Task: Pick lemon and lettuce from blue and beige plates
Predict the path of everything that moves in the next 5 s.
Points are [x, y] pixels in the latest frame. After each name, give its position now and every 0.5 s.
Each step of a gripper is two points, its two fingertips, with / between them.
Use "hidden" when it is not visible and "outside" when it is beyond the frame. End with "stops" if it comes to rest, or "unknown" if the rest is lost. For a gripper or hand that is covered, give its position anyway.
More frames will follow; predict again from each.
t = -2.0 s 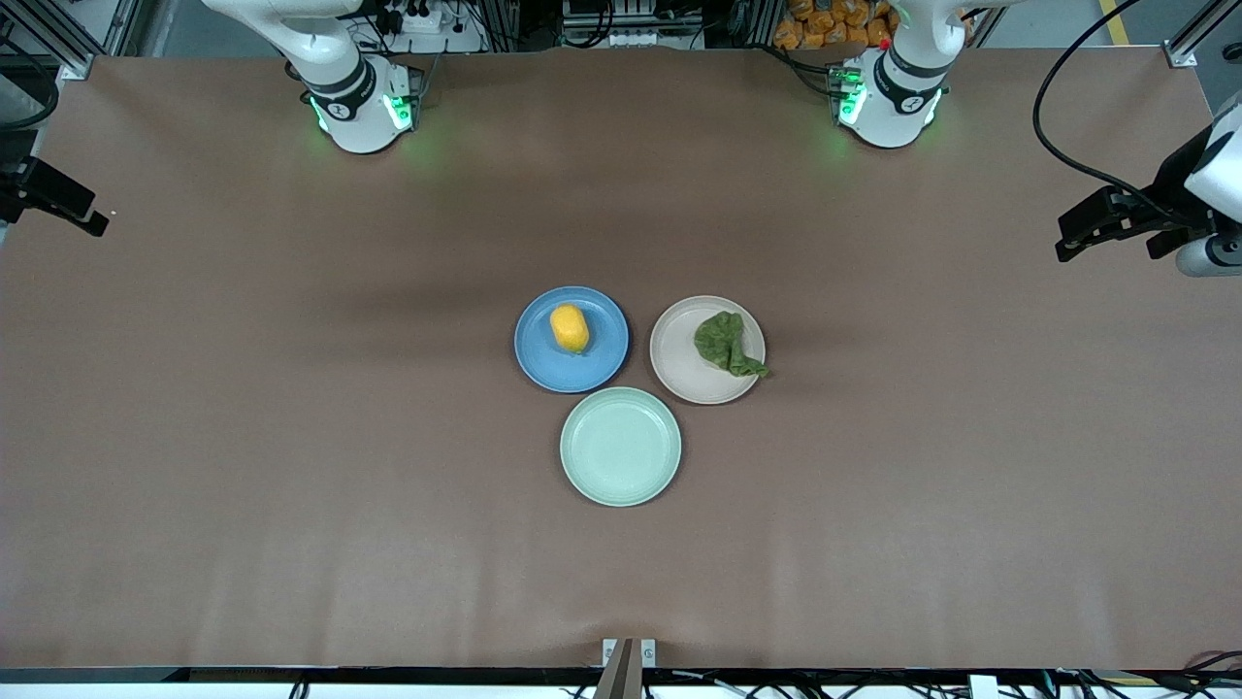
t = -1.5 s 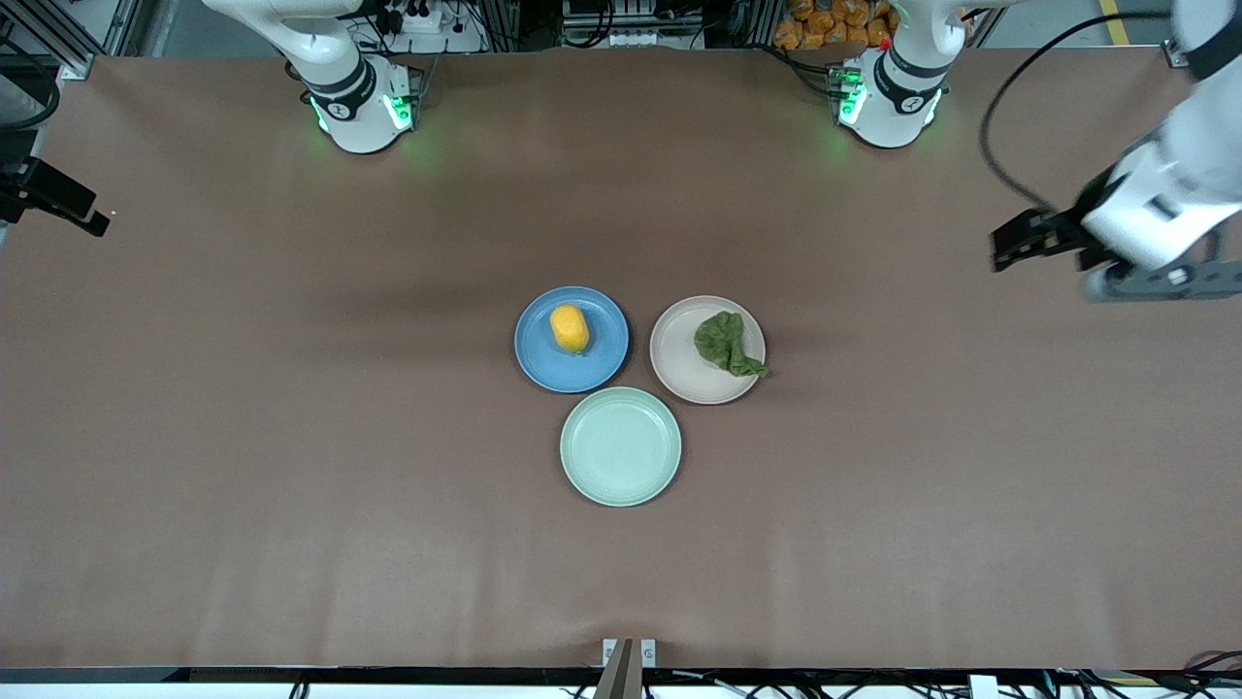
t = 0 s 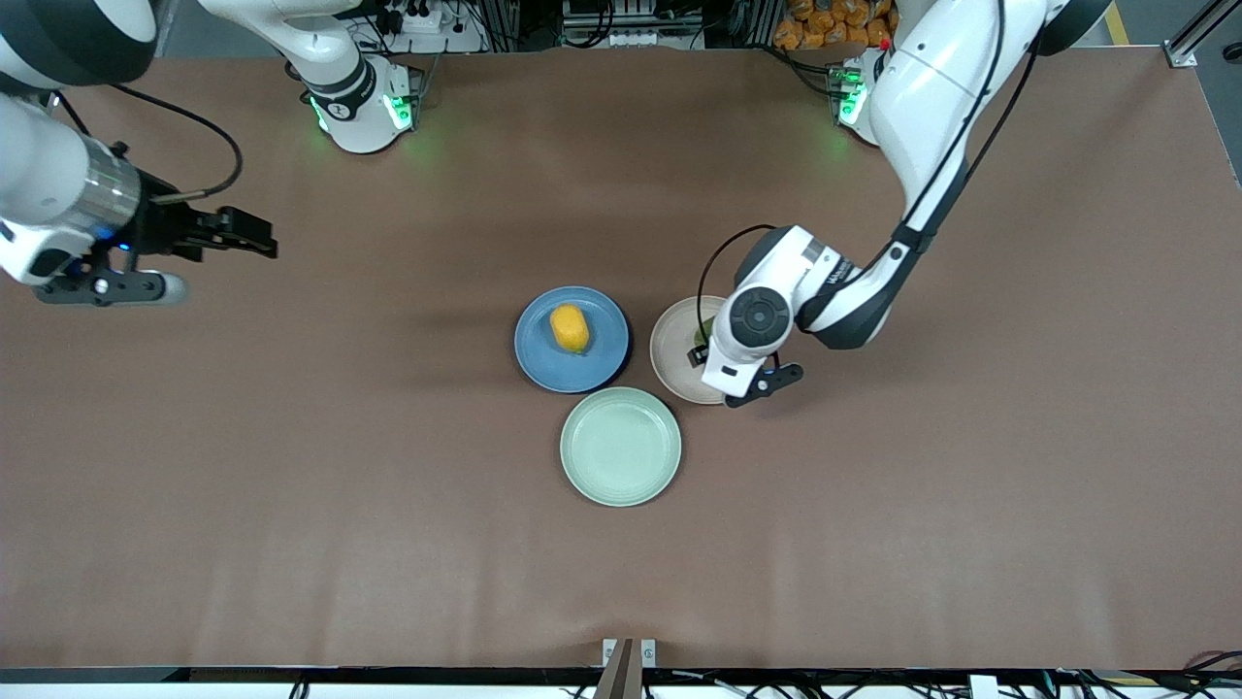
yellow lemon: [569, 328] [569, 328] [569, 328] [569, 328] [569, 328] [569, 328] [569, 328] [569, 328] [538, 345] [430, 376] [330, 386]
green lettuce leaf: [728, 344] hidden hidden hidden hidden [918, 396] [896, 407] stops
robot's left gripper: [705, 354]/[751, 334] [706, 350]/[736, 336] [718, 349]/[719, 349] [755, 360]/[756, 359] [879, 383]/[880, 383] [924, 392]/[925, 392] [935, 401]/[963, 391] [1006, 373]/[1073, 355] [1038, 306]/[1118, 289] [1055, 243]/[1138, 233] [1059, 237]/[1142, 236]
robot's right gripper: [204, 253]/[272, 250] [324, 304]/[388, 299] [455, 328]/[512, 327] [506, 324]/[559, 322] [527, 331]/[577, 329] [538, 331]/[587, 330] [545, 333]/[589, 334] [554, 339]/[584, 340] [526, 350]/[557, 351] [407, 376]/[442, 370] [312, 387]/[345, 377]

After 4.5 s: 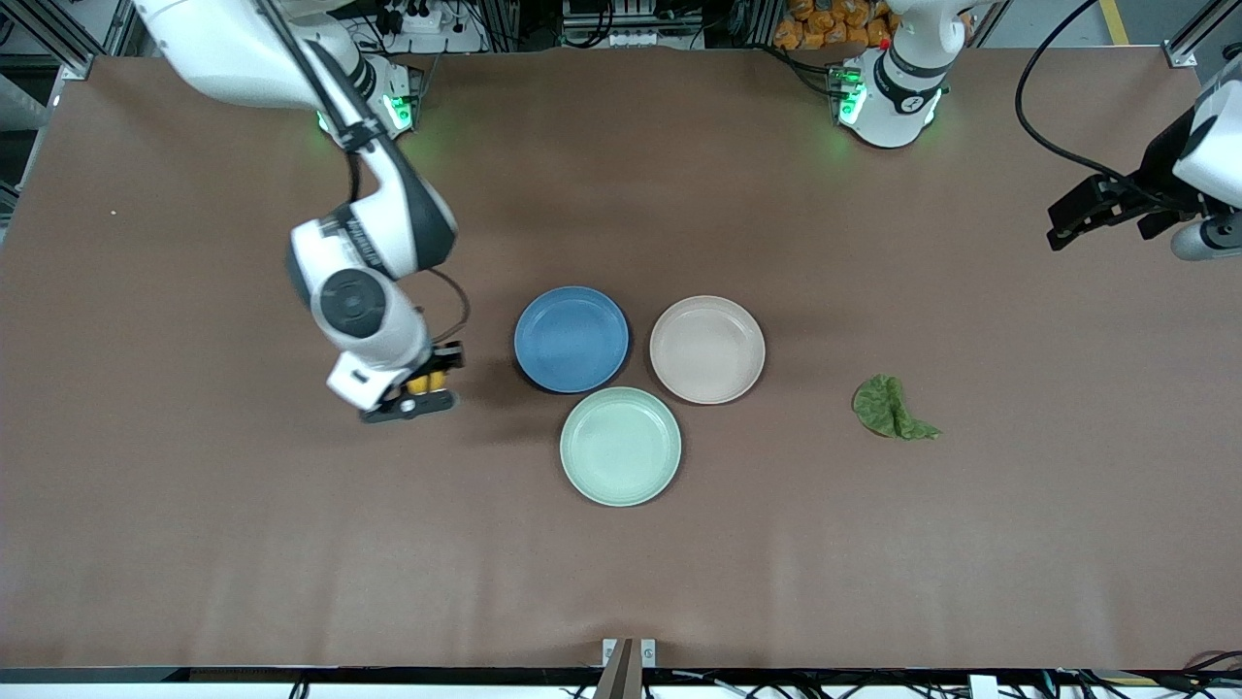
yellow lemon: [427, 377] [330, 386] stops
robot's right gripper: [405, 376]/[439, 370] [311, 387]/[343, 377] [293, 385]/[324, 377] [312, 395]/[342, 387] [304, 401]/[345, 390] [269, 401]/[324, 385] [219, 373]/[281, 356] [164, 325]/[232, 318] [113, 270]/[184, 263] [84, 260]/[159, 254] [57, 257]/[137, 254]

